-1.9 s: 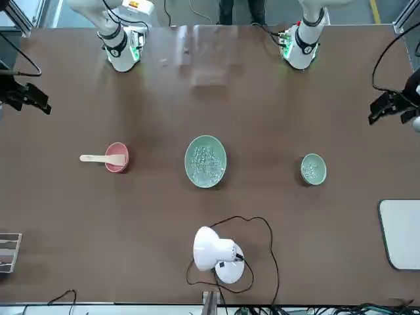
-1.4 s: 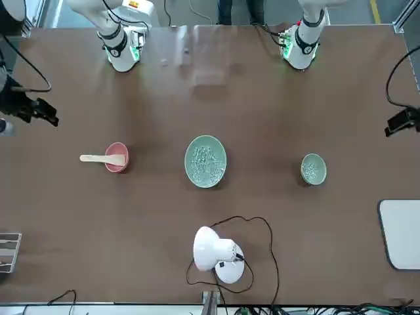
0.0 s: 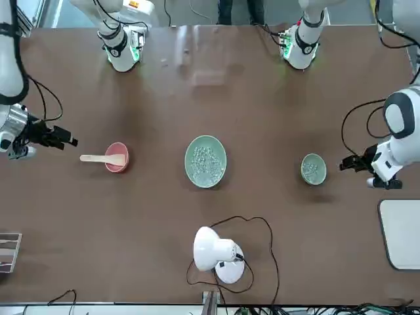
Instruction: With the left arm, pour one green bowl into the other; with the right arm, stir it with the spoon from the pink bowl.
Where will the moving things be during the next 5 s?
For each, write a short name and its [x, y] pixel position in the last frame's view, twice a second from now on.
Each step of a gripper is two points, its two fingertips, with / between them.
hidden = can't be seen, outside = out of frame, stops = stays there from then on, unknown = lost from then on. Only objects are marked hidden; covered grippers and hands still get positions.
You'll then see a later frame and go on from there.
small green bowl: [314, 169] [314, 169] [314, 169] [313, 170] [319, 173] [315, 178] [299, 177] [266, 158] [255, 161] [244, 164] [234, 167]
left gripper: [76, 146]/[77, 140] [78, 152]/[79, 146] [85, 160]/[85, 155] [89, 160]/[90, 155] [89, 158]/[90, 154] [89, 158]/[90, 153] [91, 157]/[91, 153] [90, 159]/[91, 154] stops
right gripper: [341, 171]/[340, 165] [322, 177]/[323, 171] [320, 174]/[321, 169] [319, 175]/[321, 169] [327, 176]/[328, 170] [323, 177]/[323, 170] [306, 174]/[304, 168] [270, 155]/[269, 150] [258, 155]/[259, 151] [246, 155]/[250, 152] [237, 156]/[242, 154]

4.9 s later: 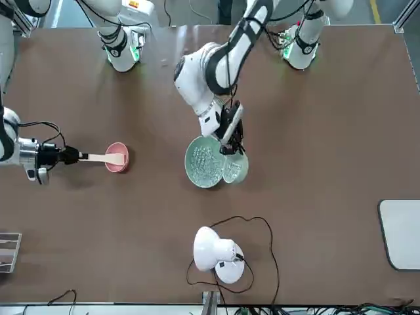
small green bowl: [235, 167] [230, 166] [224, 163] [222, 160] [221, 157] [222, 157] [227, 156] [242, 156] [265, 156] [295, 163] [317, 166]
flat wooden spoon: [102, 158] [97, 157] [96, 156] [100, 156] [106, 158] [109, 159] [111, 159] [121, 160] [146, 160] [171, 155] [186, 151]
left gripper: [88, 159]/[89, 154] [82, 158]/[83, 154] [80, 158]/[81, 153] [84, 158]/[85, 153] [90, 160]/[91, 155] [94, 161]/[94, 155] [97, 161]/[97, 155] [107, 162]/[108, 156] [134, 161]/[135, 155] [160, 154]/[162, 148] [177, 147]/[180, 142]
right gripper: [237, 156]/[242, 154] [233, 154]/[238, 152] [228, 150]/[234, 149] [227, 147]/[232, 147] [226, 144]/[231, 144] [226, 145]/[231, 145] [230, 144]/[235, 143] [243, 144]/[247, 141] [268, 145]/[273, 142] [298, 156]/[301, 152] [319, 165]/[318, 159]

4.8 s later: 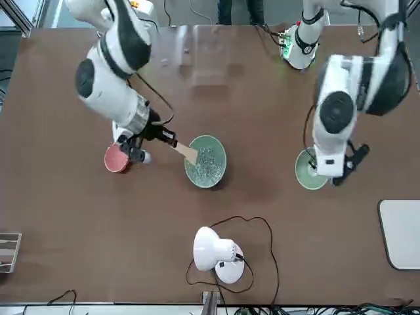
small green bowl: [313, 169] [324, 163] [335, 158] [331, 161] [322, 172] stops
flat wooden spoon: [184, 151] [189, 151] [193, 151] [197, 157] [197, 158] [204, 152] [205, 156] [205, 159] [204, 159] [203, 159] [205, 165]
left gripper: [175, 147]/[177, 142] [181, 146]/[184, 142] [188, 145]/[191, 142] [192, 150]/[196, 148] [193, 152]/[196, 150] [201, 145]/[204, 143] [201, 150]/[204, 148] [201, 153]/[204, 151] [200, 153]/[203, 151] [199, 153]/[202, 151] [201, 159]/[204, 157]
right gripper: [313, 166]/[312, 161] [328, 162]/[327, 157] [343, 159]/[342, 153] [339, 162]/[339, 156] [329, 173]/[329, 167] [324, 175]/[324, 169] [338, 176]/[336, 170] [351, 171]/[349, 165] [364, 157]/[362, 151] [377, 144]/[375, 136] [374, 138]/[372, 131]

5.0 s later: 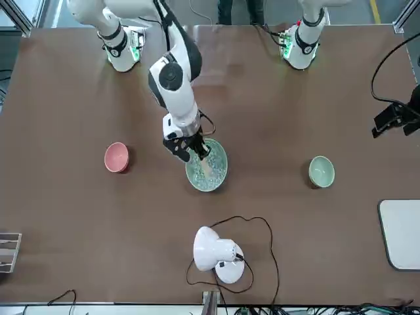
flat wooden spoon: [205, 165] [201, 162] [197, 159] [176, 157] [154, 155] [135, 155] [119, 157] [104, 155] [100, 155] stops
left gripper: [201, 159]/[204, 157] [196, 156]/[199, 154] [191, 153]/[195, 151] [169, 153]/[172, 149] [146, 152]/[148, 147] [125, 153]/[127, 147] [107, 156]/[108, 150] [90, 154]/[91, 148] [85, 153]/[86, 147] stops
right gripper: [374, 138]/[372, 131] [371, 136]/[369, 129] [369, 134]/[367, 127] [371, 134]/[369, 127] [372, 134]/[371, 127] [374, 135]/[372, 127] [375, 135]/[373, 127] [375, 135]/[373, 127] [383, 135]/[381, 127] stops

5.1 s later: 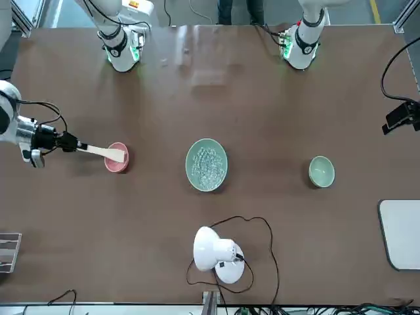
left gripper: [86, 150]/[88, 144] [85, 150]/[87, 145] [84, 150]/[86, 145] [86, 151]/[87, 146] [88, 151]/[89, 147] [87, 152]/[89, 147] [86, 153]/[88, 148] [85, 153]/[87, 148] [84, 158]/[85, 150] [81, 161]/[82, 151] [70, 158]/[75, 150]

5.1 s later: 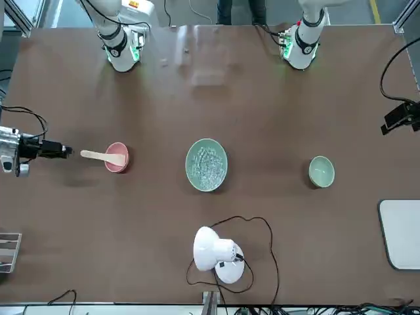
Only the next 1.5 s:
left gripper: [68, 157]/[73, 150] [55, 147]/[57, 141] [46, 134]/[48, 127] [46, 121]/[48, 114]

